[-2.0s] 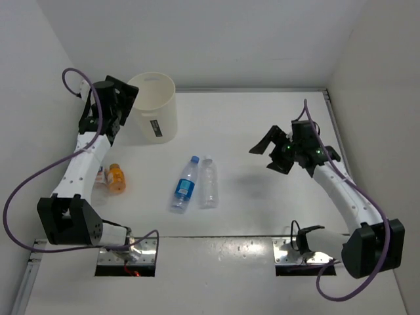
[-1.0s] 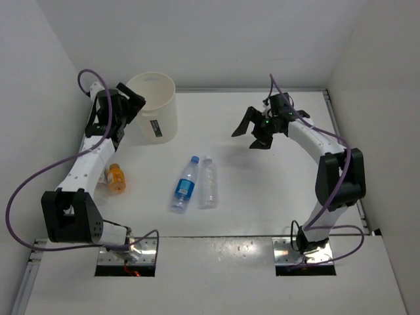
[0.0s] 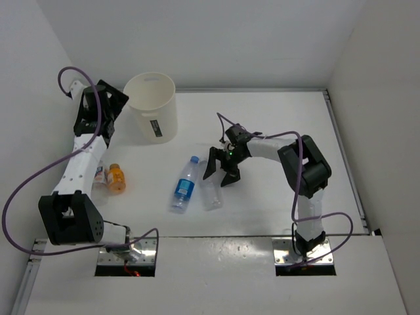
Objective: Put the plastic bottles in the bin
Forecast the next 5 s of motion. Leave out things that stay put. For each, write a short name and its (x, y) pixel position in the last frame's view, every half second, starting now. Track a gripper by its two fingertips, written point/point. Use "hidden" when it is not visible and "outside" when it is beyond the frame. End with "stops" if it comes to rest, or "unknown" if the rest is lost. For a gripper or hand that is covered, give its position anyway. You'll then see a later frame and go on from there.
clear unlabelled bottle: (210, 185) (214, 186) (207, 122) (175, 66) (164, 55) (156, 82) (155, 113) (151, 106) stops
blue-label water bottle: (185, 186) (177, 184) stops
robot's left gripper: (109, 114)/(122, 95) (109, 120)/(122, 101) (112, 130)/(124, 110) (104, 115)/(119, 97) (96, 117)/(115, 101) (89, 122)/(108, 106) (91, 128)/(109, 111) (100, 140)/(114, 122) (106, 152)/(119, 134) stops
robot's right gripper: (205, 179)/(221, 185) (208, 183)/(219, 188) (201, 121)/(211, 124) (169, 70)/(176, 72) (160, 58)/(169, 57) (148, 79)/(158, 78) (165, 46)/(188, 48) (212, 79)/(231, 89) (185, 142)/(203, 154) (180, 167)/(199, 178) (175, 170)/(194, 181)

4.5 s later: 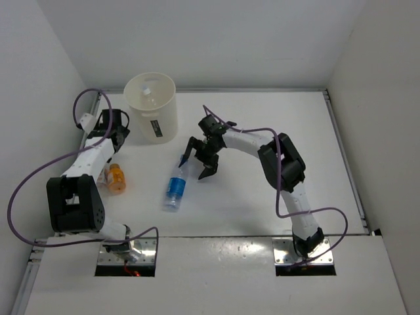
blue-label water bottle: (177, 184) (176, 185) (175, 187) (184, 173) (203, 131) (202, 71) (177, 56) (152, 80) (145, 102) (157, 94) (157, 94)
robot's left gripper: (107, 155)/(119, 136) (107, 155)/(120, 136) (108, 155)/(121, 137) (108, 156)/(121, 138) (109, 158)/(122, 139) (112, 154)/(125, 136) (112, 151)/(127, 134) (111, 150)/(126, 133) (109, 145)/(125, 129) (94, 123)/(108, 103) (97, 156)/(114, 138)
robot's right gripper: (180, 167)/(199, 178) (175, 170)/(194, 181) (173, 172)/(188, 183) (184, 172)/(194, 180) (206, 126)/(213, 136) (216, 54)/(220, 63) (178, 46)/(186, 52) (151, 71)/(164, 68) (150, 72)/(174, 67) (176, 90)/(200, 89) (186, 122)/(209, 122)

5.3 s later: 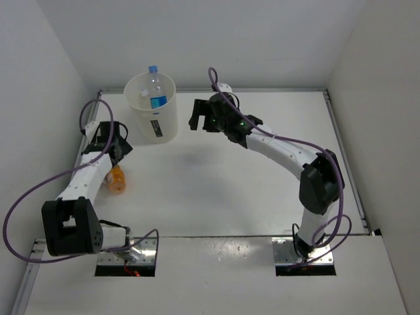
small orange bottle: (116, 179) (117, 179) (121, 179) (125, 175) (130, 169) (139, 165) (155, 158) (164, 150) (167, 147) (167, 152) (166, 158)
robot's left gripper: (104, 167)/(123, 152) (107, 178)/(126, 163) (110, 179)/(128, 165) (117, 175)/(131, 165) (119, 172)/(131, 164) (113, 137)/(117, 135) (123, 161)/(141, 148) (132, 159)/(148, 146) (132, 162)/(148, 150) (134, 162)/(150, 148) (145, 170)/(156, 153)
robot's right gripper: (190, 122)/(213, 123) (195, 128)/(218, 130) (201, 127)/(223, 130) (207, 127)/(229, 131) (212, 123)/(234, 127) (215, 119)/(237, 124) (220, 129)/(241, 135) (209, 149)/(209, 150) (189, 129)/(190, 131) (179, 138)/(181, 141) (176, 153)/(178, 156)

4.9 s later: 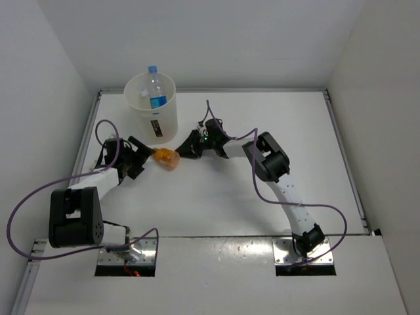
small orange bottle: (166, 157) (167, 158) (166, 158) (165, 155) (156, 142) (161, 129) (157, 96) (148, 84) (144, 101) (142, 106) (142, 106)
robot's left gripper: (144, 168)/(155, 151) (155, 165)/(165, 148) (159, 164)/(168, 148) (164, 161)/(171, 150) (148, 145)/(160, 137) (155, 131)/(171, 129) (152, 92)/(170, 89) (138, 96)/(155, 91) (128, 96)/(152, 89) (75, 135)/(97, 119) (86, 178)/(108, 166)
robot's right gripper: (176, 152)/(178, 155) (176, 155)/(178, 158) (173, 158)/(175, 160) (175, 157)/(177, 160) (186, 156)/(189, 159) (193, 157)/(196, 160) (197, 158)/(200, 161) (202, 159)/(205, 162) (206, 160)/(209, 164) stops

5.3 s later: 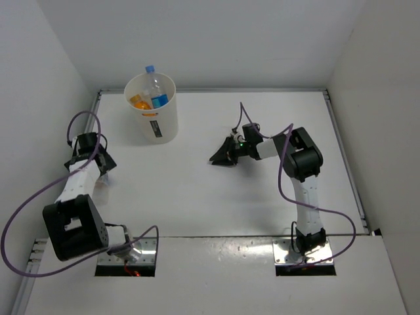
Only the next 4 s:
white-capped bottle with colourful label: (100, 181) (102, 180) (99, 145) (109, 76) (146, 68) (147, 87) (144, 93) stops
robot's left gripper: (86, 183)/(106, 170) (93, 181)/(110, 173) (100, 172)/(114, 164) (88, 62)/(103, 52) (148, 71)/(164, 66) (136, 82)/(158, 73) (79, 77)/(100, 59) (92, 154)/(110, 137) (100, 143)/(119, 129)
robot's right gripper: (211, 161)/(213, 164) (213, 162)/(215, 165) (215, 160)/(217, 164) (219, 162)/(221, 166) (227, 170)/(230, 173) (231, 168)/(234, 173) (229, 158)/(233, 164) (245, 129)/(250, 134) (260, 135)/(268, 140)

